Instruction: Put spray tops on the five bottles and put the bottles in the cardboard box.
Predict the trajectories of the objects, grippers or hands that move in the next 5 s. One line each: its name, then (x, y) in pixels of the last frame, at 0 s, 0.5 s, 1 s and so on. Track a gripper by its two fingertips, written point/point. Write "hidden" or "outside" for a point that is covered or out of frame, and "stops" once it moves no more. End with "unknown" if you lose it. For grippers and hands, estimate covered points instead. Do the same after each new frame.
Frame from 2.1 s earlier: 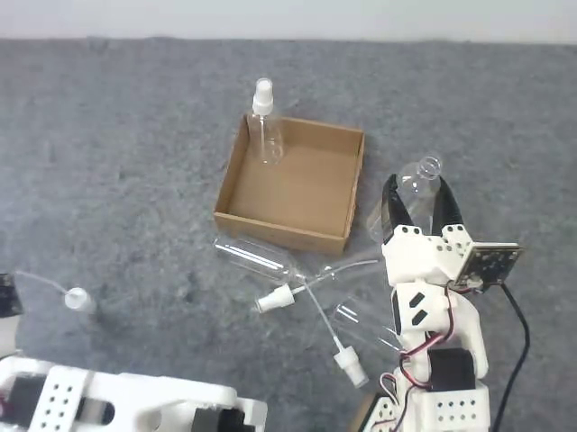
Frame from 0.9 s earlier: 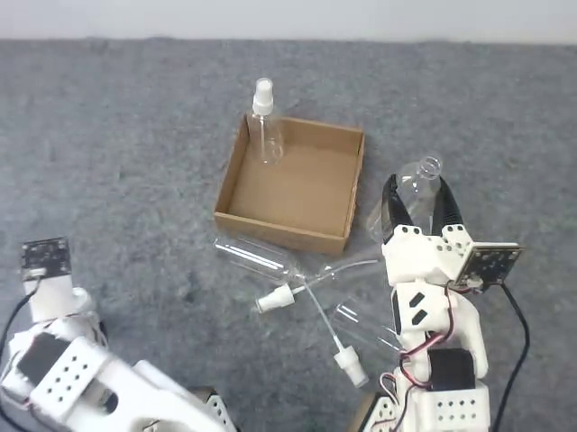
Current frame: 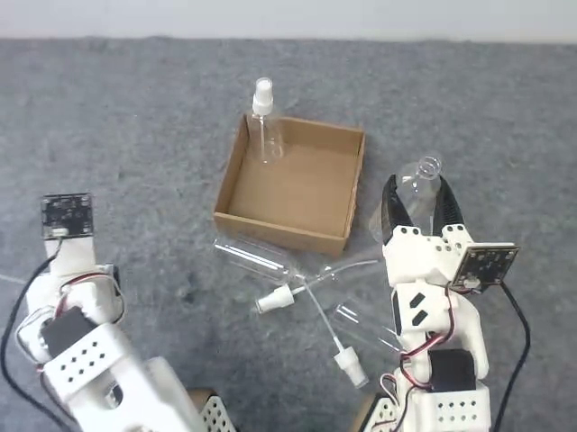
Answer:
white spray top with tube: (56, 294) hidden hidden hidden hidden (61, 315) hidden hidden hidden hidden hidden
left gripper: (76, 286)/(115, 277) (40, 311)/(78, 299) (45, 313)/(83, 320) (47, 313)/(83, 330) (48, 310)/(81, 330) (44, 304)/(72, 327) (48, 305)/(71, 323) (52, 307)/(69, 319) (54, 299)/(69, 308) (54, 279)/(70, 287) (56, 255)/(73, 259)

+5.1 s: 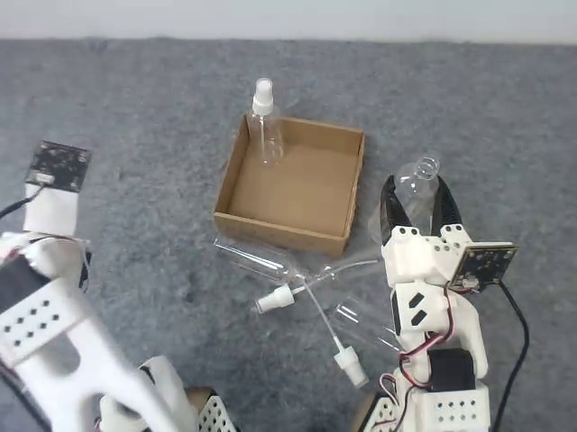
clear plastic bottle: (404, 200) (404, 206) (405, 215) (391, 218) (354, 231) (319, 248) (302, 255) (293, 257) (289, 259) stops
white spray top with tube: hidden hidden (90, 189) (125, 170) (167, 147) (174, 146) (179, 158) (196, 173) (199, 177) (183, 191) (192, 191)
left gripper: (56, 250)/(74, 253) (43, 225)/(63, 221) (59, 188)/(83, 179) (104, 156)/(131, 147) (143, 132)/(175, 124) (144, 130)/(180, 121) (147, 142)/(184, 133) (163, 156)/(200, 148) (164, 160)/(203, 153) (142, 179)/(184, 170) (155, 176)/(195, 169)
right gripper: (392, 175)/(438, 175) (390, 179)/(435, 178) (389, 189)/(434, 189) (367, 198)/(412, 191) (324, 220)/(368, 202) (289, 247)/(326, 218) (271, 257)/(304, 223) (259, 256)/(292, 222) (255, 258)/(287, 223) stops

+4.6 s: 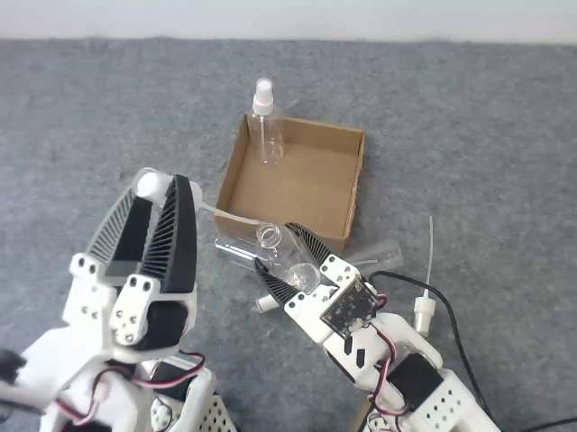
white spray top with tube: (179, 194) (196, 190) (191, 190) (194, 192) (203, 194) (220, 195) (233, 199) (245, 205) (263, 215) (278, 222) (277, 223)
left gripper: (136, 184)/(179, 175) (160, 175)/(198, 167) (154, 176)/(193, 169) (157, 179)/(196, 172) (167, 179)/(205, 173) (187, 177)/(223, 173) (204, 178)/(237, 176) (222, 182)/(252, 182) (244, 190)/(273, 194) (257, 196)/(286, 201) (237, 189)/(270, 193)
right gripper: (254, 258)/(286, 223) (254, 258)/(286, 223) (254, 258)/(286, 223) (254, 258)/(286, 223) (254, 258)/(286, 223) (254, 258)/(286, 223) (254, 258)/(285, 224) (255, 258)/(286, 223) (260, 254)/(292, 220) (265, 251)/(297, 217) (265, 250)/(297, 217)

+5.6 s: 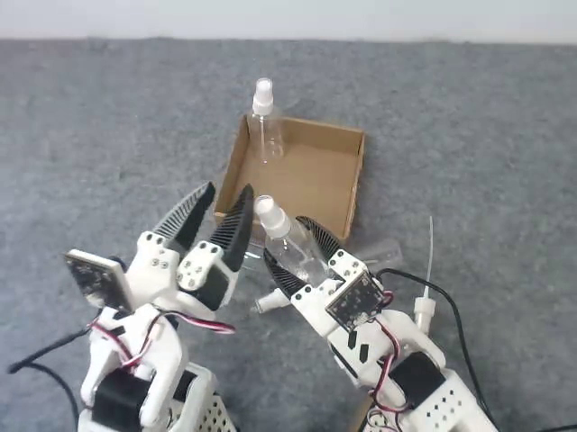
clear plastic bottle: (298, 255) (298, 253) (299, 251) (299, 249) (300, 248) (298, 245) (298, 239) (305, 231) stops
white spray top with tube: (277, 224) (278, 224) (280, 223) (283, 221) (285, 219) (293, 221) (304, 238) (312, 234) stops
left gripper: (212, 182)/(250, 184) (222, 183)/(260, 188) (229, 185)/(267, 191) (232, 187)/(268, 194) (235, 189)/(269, 197) (245, 193)/(280, 203) (261, 201)/(294, 213) (228, 192)/(263, 201) (172, 192)/(205, 193) (136, 201)/(167, 196) (137, 221)/(168, 214)
right gripper: (264, 249)/(297, 217) (264, 247)/(297, 215) (265, 245)/(298, 213) (265, 244)/(299, 212) (266, 244)/(300, 210) (270, 245)/(304, 209) (270, 247)/(304, 212) (279, 233)/(315, 205) stops

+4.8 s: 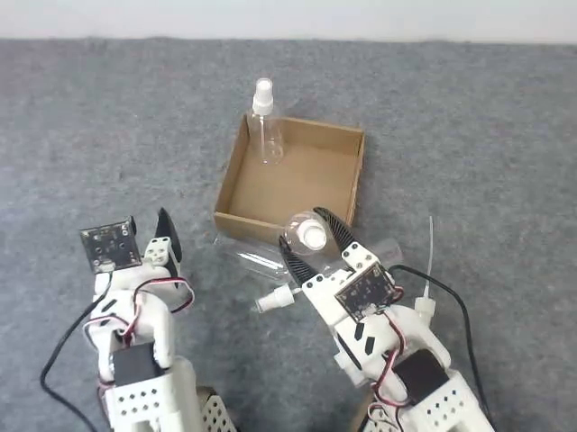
clear plastic bottle: (305, 232) (307, 231) (318, 224) (330, 216) (307, 195) (285, 178) (265, 174) (249, 162) (251, 160) stops
white spray top with tube: (312, 235) (314, 233) (328, 228) (343, 223) (309, 188) (278, 159) (256, 152) (237, 137) (240, 136) (243, 134) (246, 132)
left gripper: (132, 215)/(162, 208) (146, 229)/(178, 222) stops
right gripper: (280, 235)/(315, 208) (282, 234)/(316, 207) (293, 225)/(331, 198) (303, 217)/(345, 188) (280, 195)/(319, 167) (257, 176)/(294, 148) (238, 170)/(274, 142) (223, 160)/(258, 132) (225, 158)/(261, 132) (227, 157)/(264, 132) (230, 157)/(268, 133)

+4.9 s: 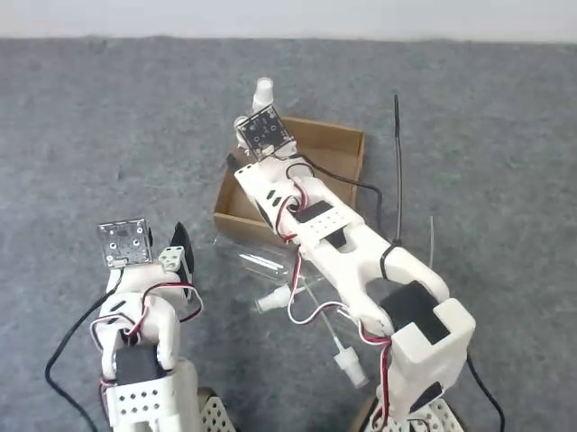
right gripper: (229, 156)/(267, 132) (234, 162)/(272, 138) (239, 169)/(277, 144) (246, 178)/(283, 152) (262, 192)/(299, 167) (278, 207)/(314, 182) (294, 225)/(330, 200) (312, 254)/(346, 231) (321, 282)/(354, 260) (324, 299)/(356, 276) (333, 297)/(365, 275)

